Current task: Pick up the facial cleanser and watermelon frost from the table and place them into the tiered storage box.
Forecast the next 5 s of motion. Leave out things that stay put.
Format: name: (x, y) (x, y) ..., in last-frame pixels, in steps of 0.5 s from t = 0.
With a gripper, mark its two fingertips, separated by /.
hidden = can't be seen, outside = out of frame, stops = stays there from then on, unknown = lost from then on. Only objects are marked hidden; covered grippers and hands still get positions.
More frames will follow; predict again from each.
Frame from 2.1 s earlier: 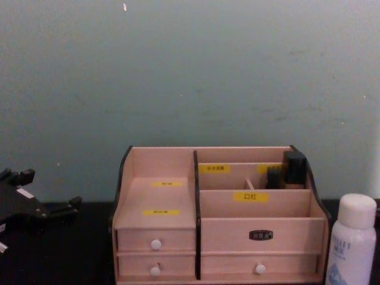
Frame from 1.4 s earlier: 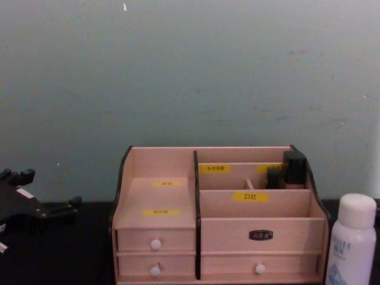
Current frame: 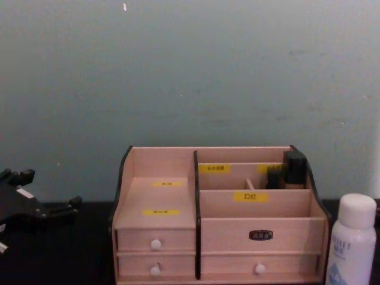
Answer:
white spray bottle: (351, 256) (351, 256) (351, 256) (351, 256) (351, 256) (351, 256) (351, 256) (351, 256) (351, 256) (353, 254) (359, 231)
robot's right gripper: (370, 205)/outside (369, 210)/outside outside outside outside (361, 265)/outside (340, 254)/(370, 228) (331, 252)/(361, 226) (333, 250)/(360, 227) (337, 246)/(355, 230) (349, 226)/(367, 212)

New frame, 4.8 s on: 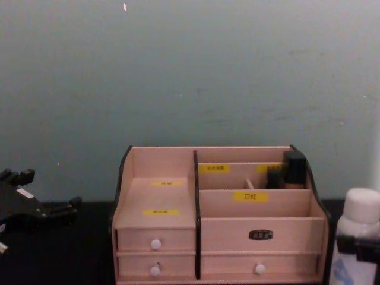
white spray bottle: (356, 252) (364, 199) (316, 158) (280, 133) (259, 131) (237, 129) (239, 138) (239, 147) (237, 158) (236, 164) (234, 169)
robot's right gripper: (342, 241)/(360, 226) (353, 183)/(371, 170) (312, 138)/(331, 127) (252, 117)/(272, 109) (229, 116)/(249, 109) (225, 117)/(246, 111) (228, 125)/(248, 119) (226, 133)/(247, 127) (224, 146)/(244, 139) (223, 154)/(243, 146) (220, 155)/(247, 144)

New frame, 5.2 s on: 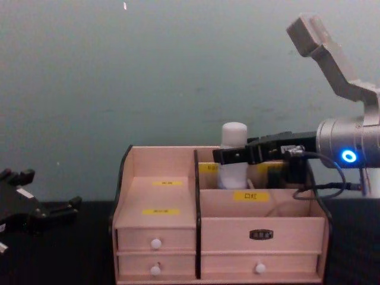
robot's right gripper: (218, 156)/(250, 143) (220, 155)/(253, 143) (253, 154)/(285, 141) (288, 200)/(315, 178) (305, 263)/(326, 231) outside/(329, 259) outside/(324, 268) outside/(318, 263) outside/(317, 269) outside/(317, 272) outside/(316, 278)

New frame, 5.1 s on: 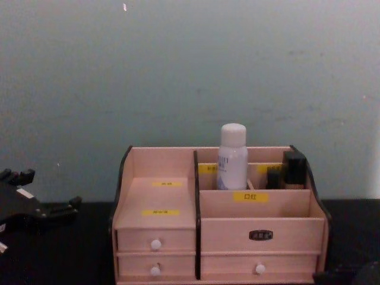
frosted cream jar with blue lid: hidden hidden hidden hidden (301, 269) (269, 230) (226, 187) (187, 158) (165, 165) (160, 181) (160, 185)
robot's right gripper: outside/(317, 280) outside outside outside (292, 284)/(307, 257) (257, 216)/(273, 193) (207, 166)/(228, 150) (172, 143)/(196, 132) (145, 153)/(170, 141) (143, 174)/(168, 161) (143, 174)/(169, 161)

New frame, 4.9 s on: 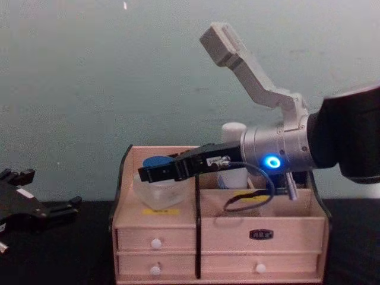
robot's right gripper: (144, 174)/(168, 161) (140, 176)/(173, 159) (142, 157)/(176, 142) (177, 113)/(213, 103) (271, 109)/(310, 102) (320, 134)/(364, 128) (341, 157)/outside (331, 186)/(378, 178) stops

